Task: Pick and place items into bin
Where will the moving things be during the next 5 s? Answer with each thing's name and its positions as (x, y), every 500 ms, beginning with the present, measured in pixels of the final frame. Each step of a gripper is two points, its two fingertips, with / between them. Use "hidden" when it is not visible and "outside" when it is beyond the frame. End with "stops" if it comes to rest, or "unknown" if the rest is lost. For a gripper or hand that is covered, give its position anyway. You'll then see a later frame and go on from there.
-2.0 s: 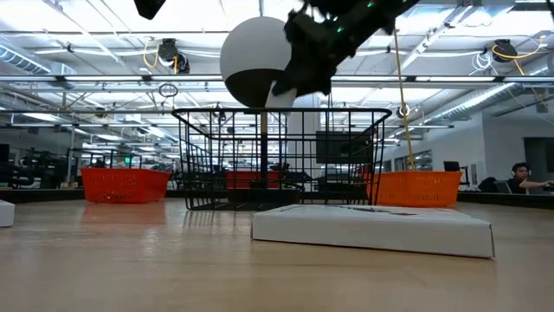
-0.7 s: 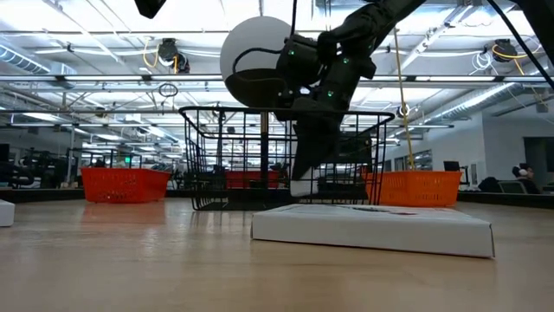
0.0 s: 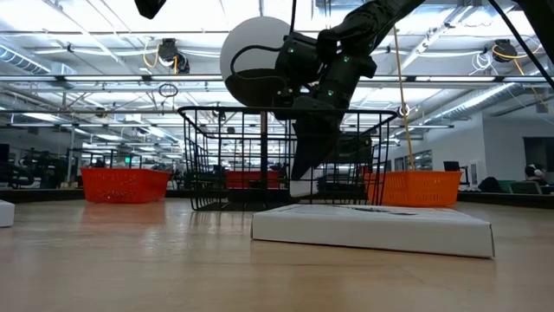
small white box: (303, 181) (299, 192) stops
robot's right gripper: (297, 175)/(300, 177) (296, 173)/(301, 178) (288, 118)/(291, 128) (312, 6)/(300, 40) outside outside outside outside outside outside outside

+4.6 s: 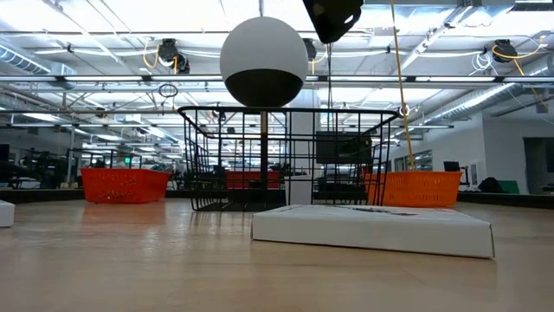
small white box: hidden hidden hidden hidden hidden hidden hidden hidden hidden (131, 40) (172, 60)
robot's left gripper: outside outside outside outside outside outside outside outside outside (112, 64)/(110, 62) (192, 36)/(197, 32)
robot's right gripper: outside outside outside outside outside outside outside outside outside outside/(283, 8) outside

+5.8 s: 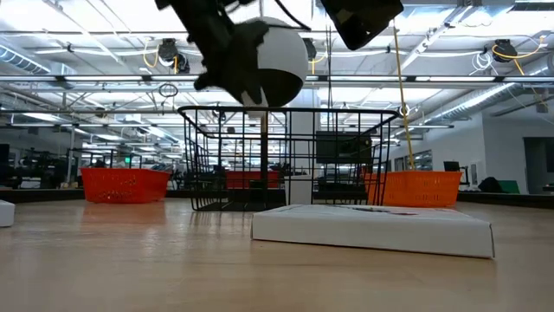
small white box: (255, 101) (255, 158) (258, 146) (268, 139) (266, 164) (264, 186) (264, 192) stops
robot's left gripper: (253, 106)/(260, 102) (252, 165)/(258, 163) (257, 147)/(262, 144) (269, 138)/(272, 135) (270, 165)/(273, 163) (268, 181)/(272, 178) (265, 176)/(273, 171) (272, 65)/(278, 43) outside outside (187, 88)/(152, 56)
robot's right gripper: outside outside outside outside outside outside outside outside/(309, 0) (419, 52)/(369, 99) (422, 72)/(374, 116) (401, 166)/(380, 182)

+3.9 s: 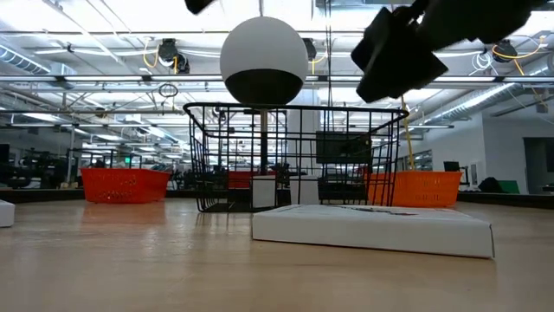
white Acer card reader box: (372, 229) (372, 229) (372, 229) (371, 228) (366, 226) (363, 224) (363, 224) (359, 226) (354, 226) (355, 207) (357, 165)
robot's left gripper: outside outside (186, 85)/(152, 53) (227, 113)/(205, 81) (269, 173)/(264, 158) (300, 156)/(302, 151) (299, 232)/(299, 232) (309, 234)/(309, 234) (303, 237)/(304, 238) (300, 239)/(302, 239) (327, 223)/(329, 222)
robot's right gripper: (415, 44)/(365, 93) (426, 69)/(376, 112) (402, 163)/(380, 179) (415, 184)/(394, 196) (402, 172)/(393, 182) (398, 166)/(398, 166) (407, 182)/(407, 182) (408, 222)/(408, 222) (393, 201)/(393, 201) (403, 181)/(403, 181) (372, 156)/(372, 156)

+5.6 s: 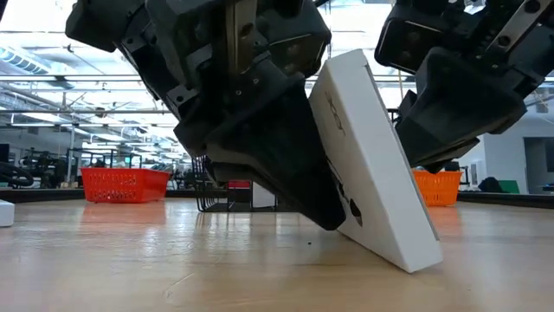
white Acer card reader box: (373, 165) (401, 165) (404, 167) (408, 169) (412, 167) (413, 167) (413, 167) (413, 167) (413, 167) (413, 167) (408, 165)
robot's left gripper: (341, 209)/(343, 208) (357, 190)/(357, 190) (371, 143)/(372, 142) (376, 135)/(378, 132) (372, 136)/(376, 131) (372, 136)/(376, 131) (371, 137)/(376, 131) (369, 140)/(373, 135) (331, 19)/(333, 7) outside outside
robot's right gripper: (379, 166)/(379, 166) (380, 169)/(380, 169) (378, 165)/(378, 165) (377, 163)/(377, 163) (382, 150)/(382, 150) (381, 151)/(381, 151) (380, 176)/(380, 176) (404, 175)/(400, 180) outside/(410, 41) outside/(406, 19) (386, 17)/(379, 62)

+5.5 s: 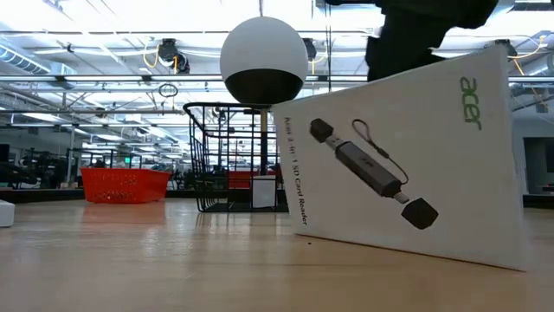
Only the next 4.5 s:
white Acer card reader box: (403, 162) (409, 166) (407, 166) (410, 196) (414, 226) (414, 226) (414, 226) (430, 228) (419, 195) (390, 172)
robot's left gripper: outside outside outside outside outside (309, 96)/(310, 96) (322, 189)/(322, 189) (321, 227)/(322, 226) stops
robot's right gripper: (382, 99)/(376, 129) (388, 115)/(382, 137) (388, 116)/(381, 136) (382, 89)/(376, 113) (424, 150)/(417, 154) (473, 202)/(472, 202) (464, 227)/(464, 227) (443, 215)/(443, 215) (423, 174)/(423, 174) (400, 147)/(400, 147)

